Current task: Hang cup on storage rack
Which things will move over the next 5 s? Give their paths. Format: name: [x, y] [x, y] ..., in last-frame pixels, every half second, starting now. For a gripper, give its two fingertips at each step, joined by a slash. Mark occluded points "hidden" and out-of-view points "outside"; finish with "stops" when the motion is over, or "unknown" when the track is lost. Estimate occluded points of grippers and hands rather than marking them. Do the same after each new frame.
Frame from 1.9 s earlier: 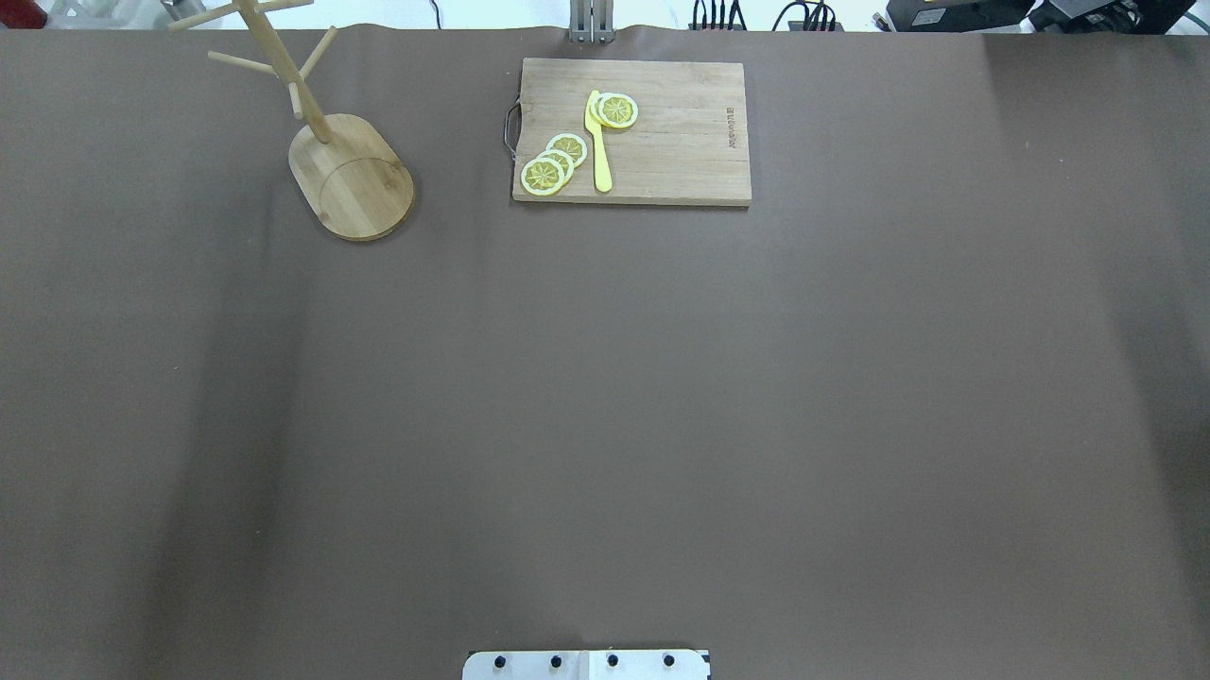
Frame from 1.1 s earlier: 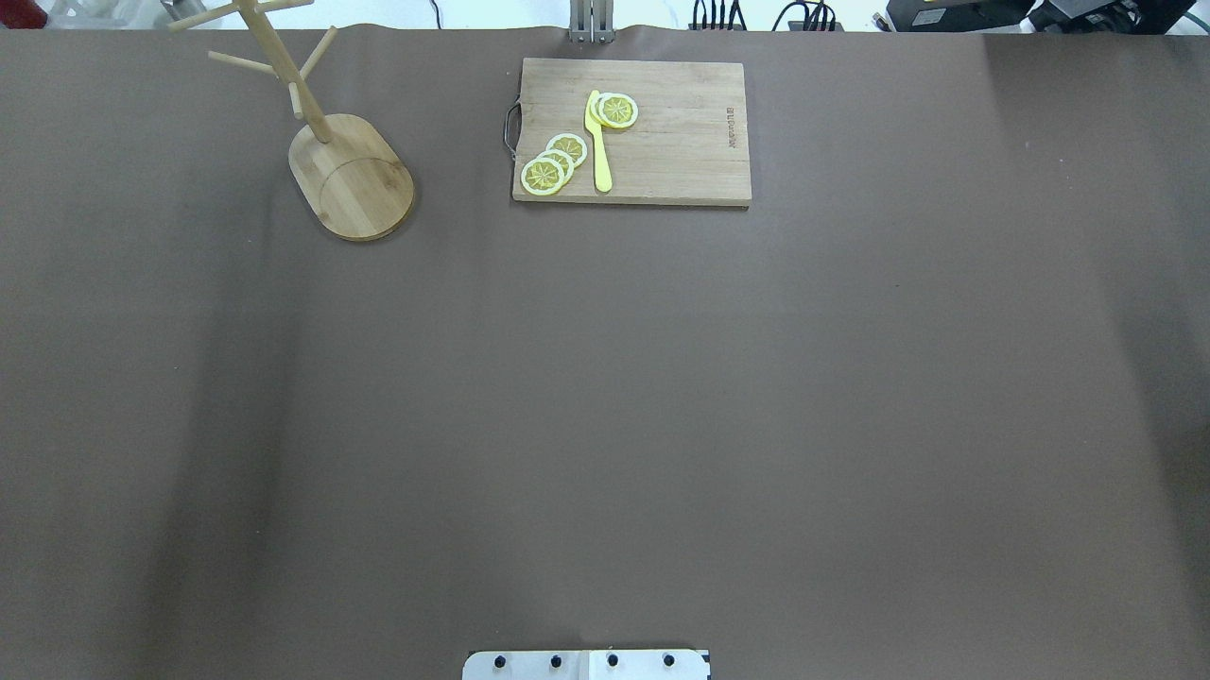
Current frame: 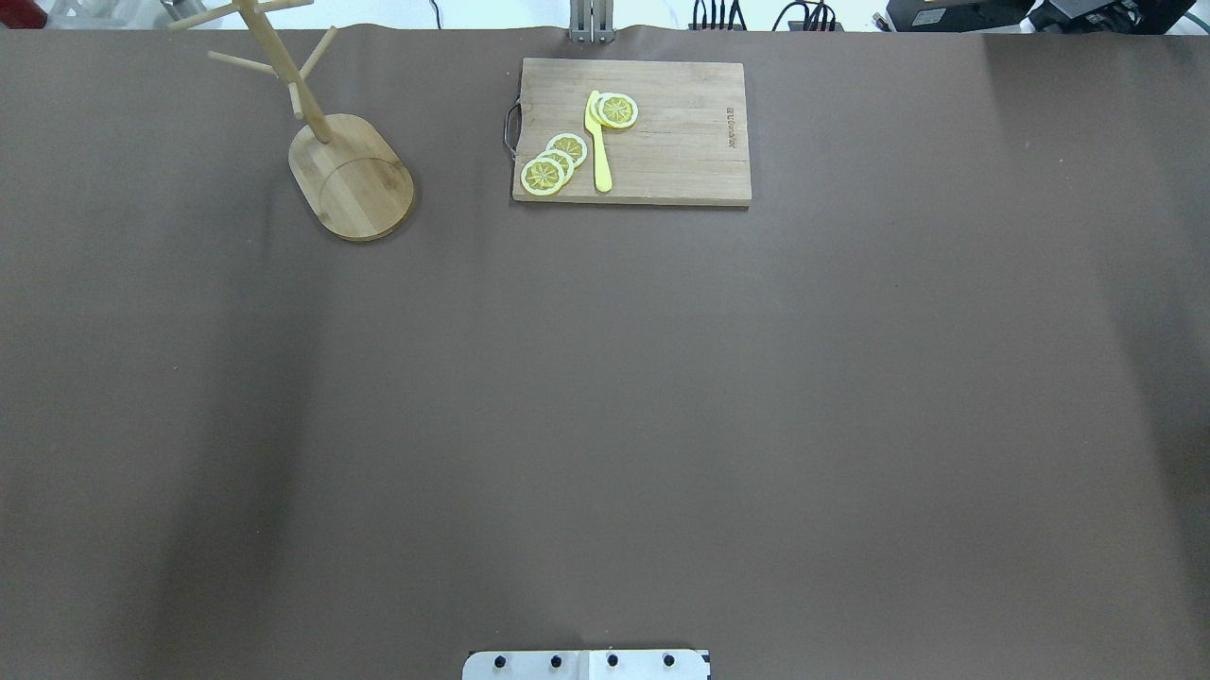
blue mug with yellow interior: hidden hidden hidden hidden hidden hidden hidden hidden hidden [1145, 364] [991, 331]
robot's right gripper: outside outside outside outside outside outside outside outside outside outside [1008, 320]/[1011, 320]

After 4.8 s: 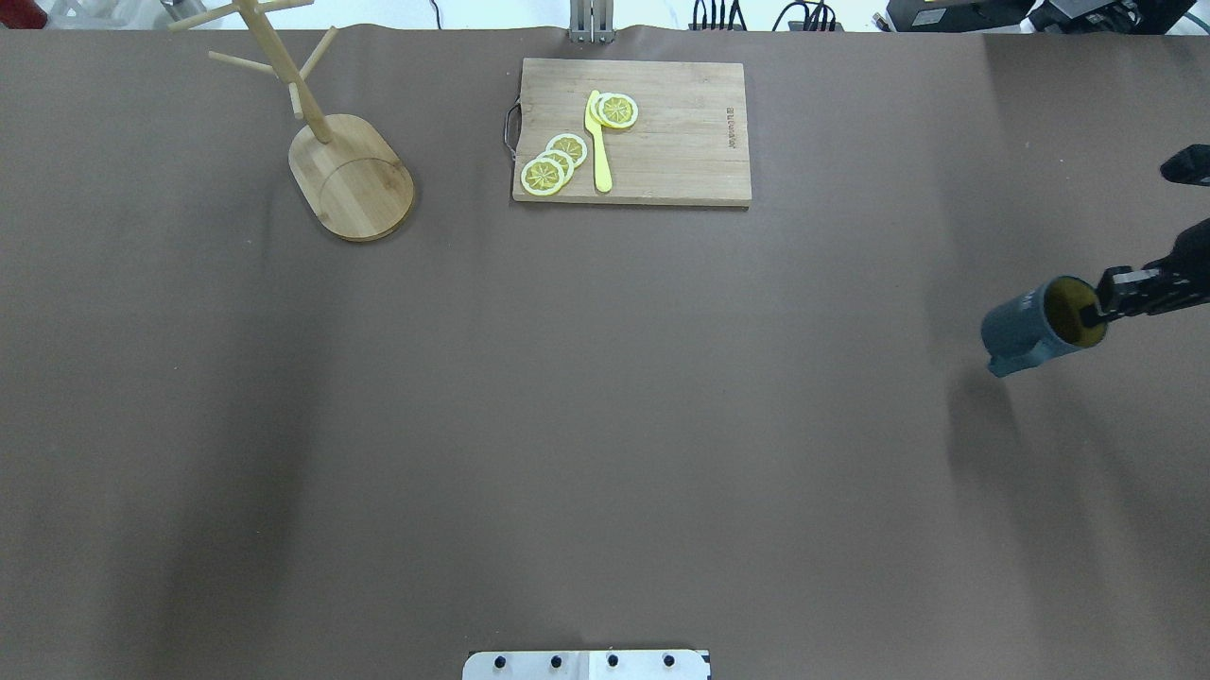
blue mug with yellow interior: [1042, 325] [876, 345] [709, 364] [609, 378] [583, 389] [575, 403] stops
robot's left gripper: outside outside outside outside outside outside outside outside [86, 154]/[123, 194] [247, 195]/[282, 241] [391, 297]/[429, 346]
robot's right gripper: [1083, 319]/[1086, 319] [825, 340]/[828, 340] [697, 372]/[700, 372] [640, 374]/[643, 375] [620, 390]/[623, 390] [610, 405]/[615, 406] [586, 400]/[628, 406] [673, 341]/[751, 355] [786, 296]/[861, 301] [845, 274]/[918, 271] [879, 255]/[952, 249]

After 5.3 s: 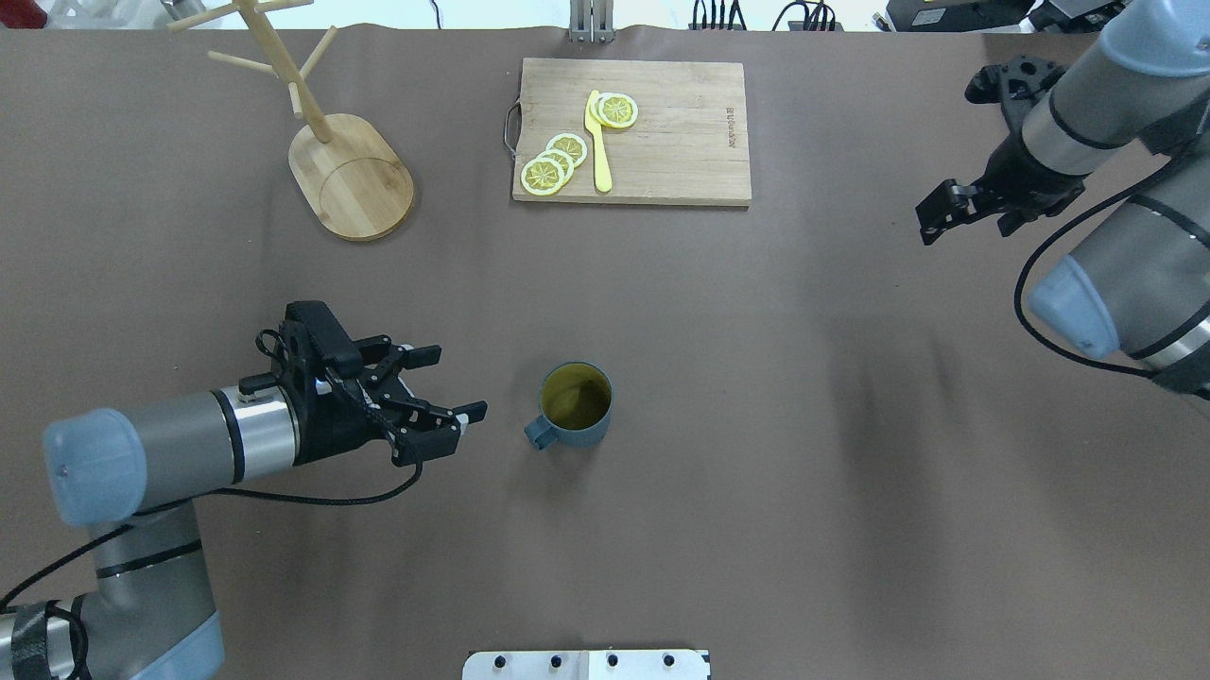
blue mug with yellow interior: [573, 406] [573, 406] [573, 406] [573, 406] [578, 400] [586, 391] [573, 330] [517, 219] [456, 120] [417, 73] [396, 43]
robot's left gripper: [438, 352]/[479, 403] [482, 398]/[525, 450] [512, 404]/[553, 453] [523, 408]/[557, 449] [542, 422]/[552, 434] [550, 419]/[561, 430] [538, 359]/[549, 366] [482, 246]/[493, 250] [422, 141]/[432, 139] [383, 95]/[390, 86] [362, 65]/[366, 50]
robot's right gripper: [926, 238]/[997, 230] [1060, 215]/[1127, 202] [1078, 225]/[1145, 212] [1079, 227]/[1146, 214] [1081, 228]/[1148, 215] [1091, 227]/[1159, 215] [1165, 247]/outside [1192, 255]/outside stops

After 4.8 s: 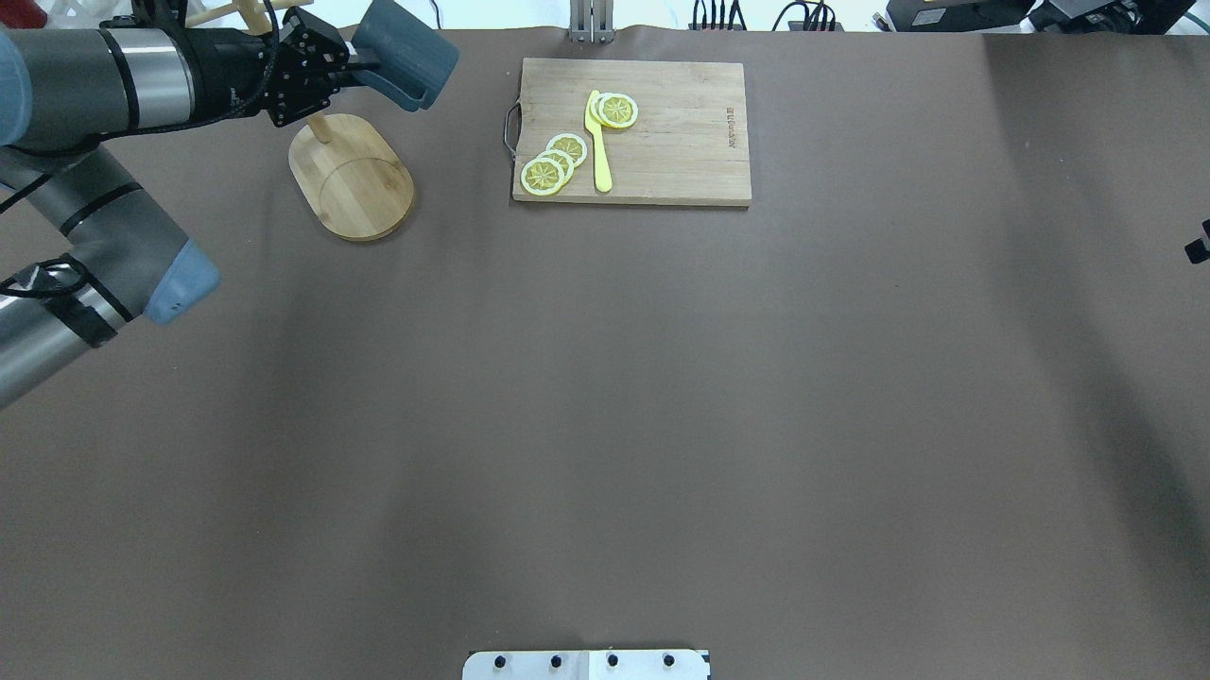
blue mug with yellow interior: [403, 53] [382, 21] [362, 10] [341, 2] [326, 5] [318, 11] [311, 20] stops
robot's left gripper: [370, 74]/[375, 61] [346, 38]/[346, 20] [322, 18]/outside [306, 12]/outside [289, 10]/outside [286, 22]/[274, 4] [283, 31]/[270, 13] [278, 36]/[265, 19] [281, 49]/[261, 20] [283, 93]/[232, 12] [220, 162]/[175, 81]

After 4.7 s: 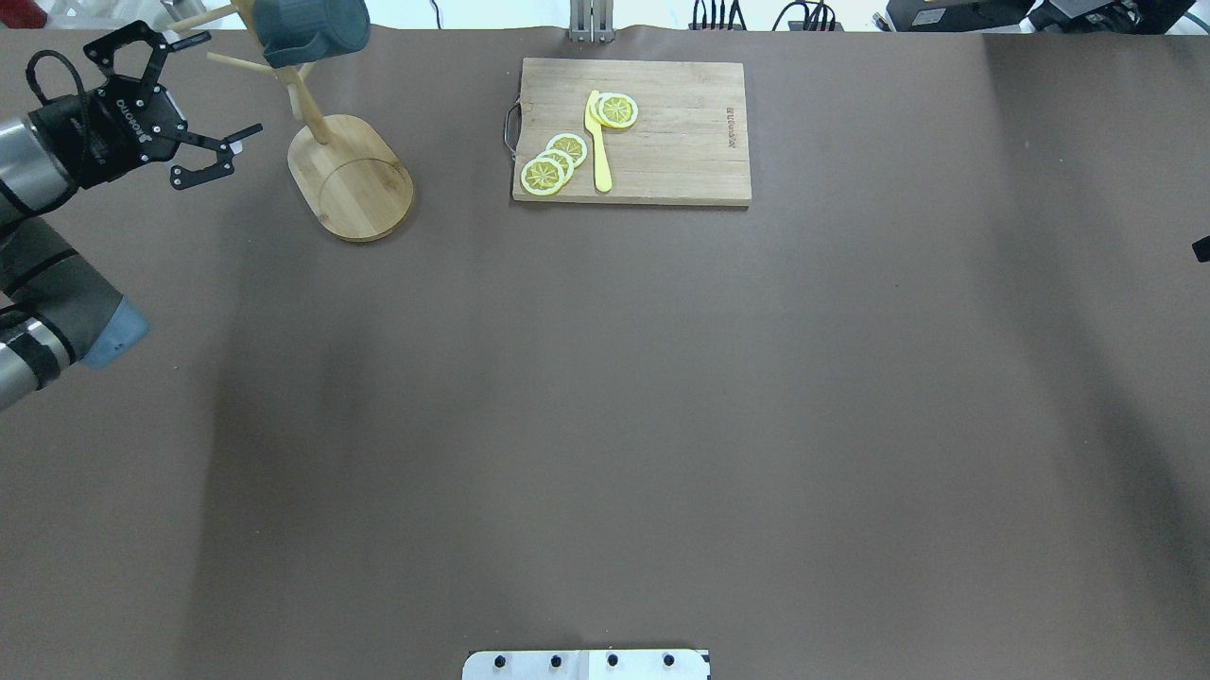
robot's left gripper: [261, 122]/[212, 40] [193, 193]/[156, 119] [121, 216]/[107, 174] [47, 187]/[64, 186] outside outside outside outside outside outside outside
robot's right gripper: [1200, 253]/outside [1208, 245]/outside outside outside outside outside outside outside outside outside outside

